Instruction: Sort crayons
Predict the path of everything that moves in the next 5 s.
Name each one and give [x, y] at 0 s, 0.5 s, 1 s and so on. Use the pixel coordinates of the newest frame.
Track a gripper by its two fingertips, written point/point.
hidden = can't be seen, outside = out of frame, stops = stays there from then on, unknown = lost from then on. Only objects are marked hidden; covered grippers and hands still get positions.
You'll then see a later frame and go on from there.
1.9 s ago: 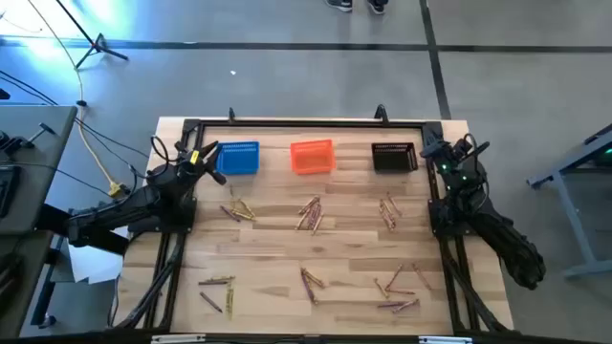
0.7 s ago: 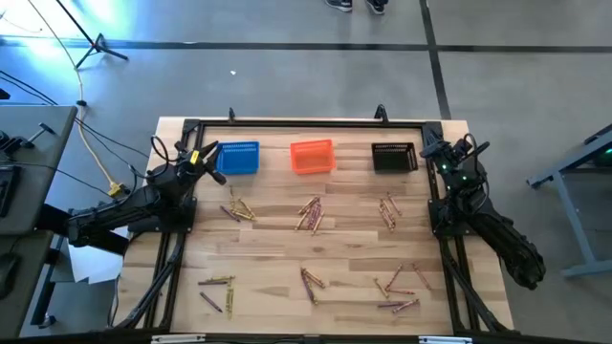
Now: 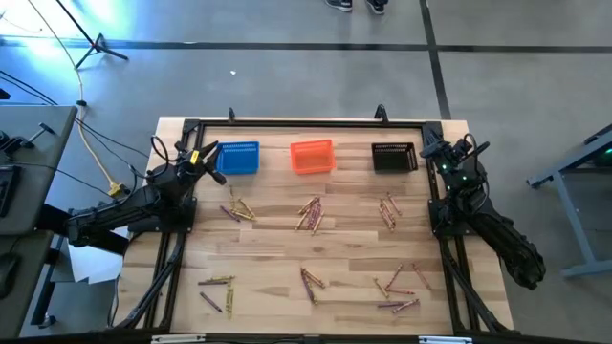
robot's right gripper: [425, 128]/[428, 128] [425, 128]/[428, 128] [425, 128]/[428, 128] [425, 128]/[428, 128] [428, 127]/[430, 128] [429, 126]/[431, 127] [419, 130]/[421, 130] [418, 146]/[424, 145] [411, 177]/[418, 176] [401, 188]/[408, 185] [395, 194]/[401, 191]

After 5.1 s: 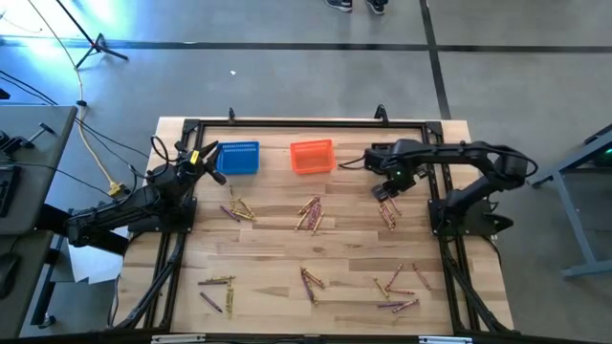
pink crayon: [394, 204] [394, 204] [394, 204] [394, 197] [395, 166] stops
robot's right gripper: [394, 195]/[400, 191] [395, 206]/[400, 203] [396, 205]/[397, 205] [391, 199]/[391, 199] [393, 154]/[394, 153] [395, 156]/[398, 155] [381, 165]/[385, 163] [392, 204]/[396, 202] [393, 209]/[397, 207] [389, 210]/[393, 208] [387, 207]/[391, 205]

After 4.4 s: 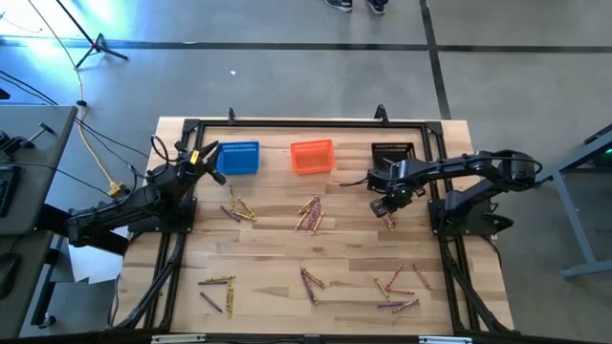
yellow crayon: [386, 210] [386, 210] [386, 210] [388, 210] [389, 205] [379, 189] [352, 164] [326, 151] [319, 152] stops
robot's right gripper: [390, 210]/[394, 208] [387, 207]/[390, 205] [387, 205]/[391, 204] [390, 210]/[394, 208] [392, 208]/[393, 208] [374, 186]/[374, 186] [336, 155]/[337, 154] [322, 150]/[322, 149] [320, 148]/[323, 146] [375, 173]/[379, 171] [393, 206]/[397, 205]

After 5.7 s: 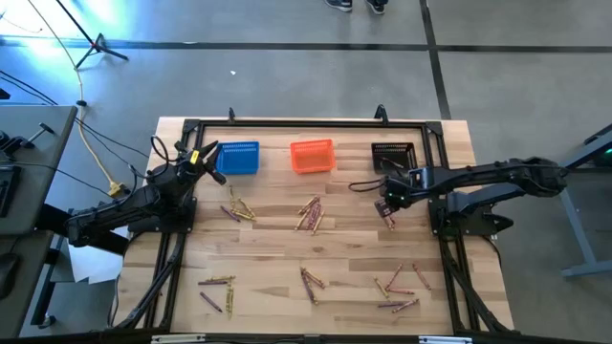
pink crayon: [387, 213] [389, 213] [390, 213] [390, 213] [385, 199] [377, 176] [386, 160] [385, 165] hidden hidden [385, 165]
robot's right gripper: [387, 204]/[391, 202] [385, 205]/[389, 203] [386, 209]/[390, 207] [388, 210]/[390, 209] [388, 205]/[388, 205] [384, 164]/[385, 163] [397, 150]/[397, 150] [389, 156]/[394, 154] [385, 195]/[389, 192] [387, 213]/[391, 211] [384, 210]/[388, 208]

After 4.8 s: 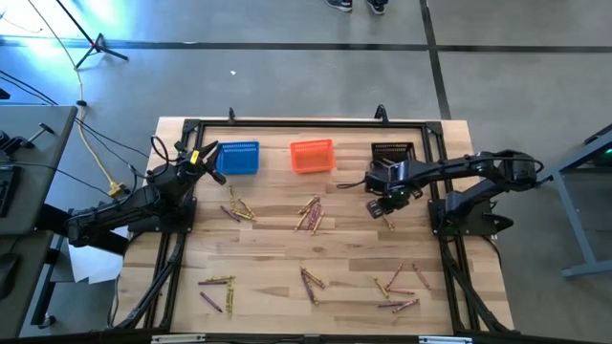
pink crayon: [385, 218] [385, 218] [385, 218] [385, 218] [385, 218] [385, 218] [386, 217] [387, 216] [387, 196] [388, 166] [388, 161]
yellow crayon: [387, 221] [387, 221] [387, 221] [387, 221] [387, 221] [387, 221] [388, 221] [387, 220] [374, 220] [362, 220] [362, 219]
robot's right gripper: [386, 211]/[390, 209] [384, 208]/[388, 207] [384, 208]/[388, 206] [385, 211]/[389, 209] [384, 212]/[389, 210] [383, 211]/[388, 209] [384, 216]/[388, 214] [387, 214]/[387, 214] [389, 198]/[390, 198] [395, 143]/[395, 142] [394, 149]/[397, 147]

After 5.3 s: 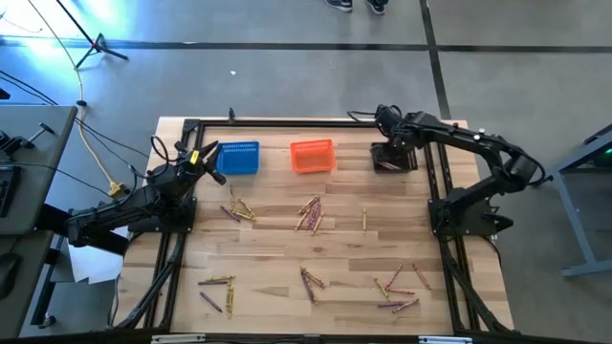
yellow crayon: [318, 224] [318, 224] [318, 224] [318, 224] [318, 224] [318, 224] [318, 224] [319, 223] [320, 221] [320, 214] [320, 189]
robot's right gripper: [388, 155]/[391, 154] [354, 169]/[357, 167] [330, 192]/[333, 190] [320, 209]/[323, 207] [320, 205]/[324, 205] [310, 214]/[314, 213] [317, 217]/[322, 216] [318, 219]/[322, 219] [319, 222]/[323, 221] [333, 219]/[333, 219] [320, 172]/[321, 172]

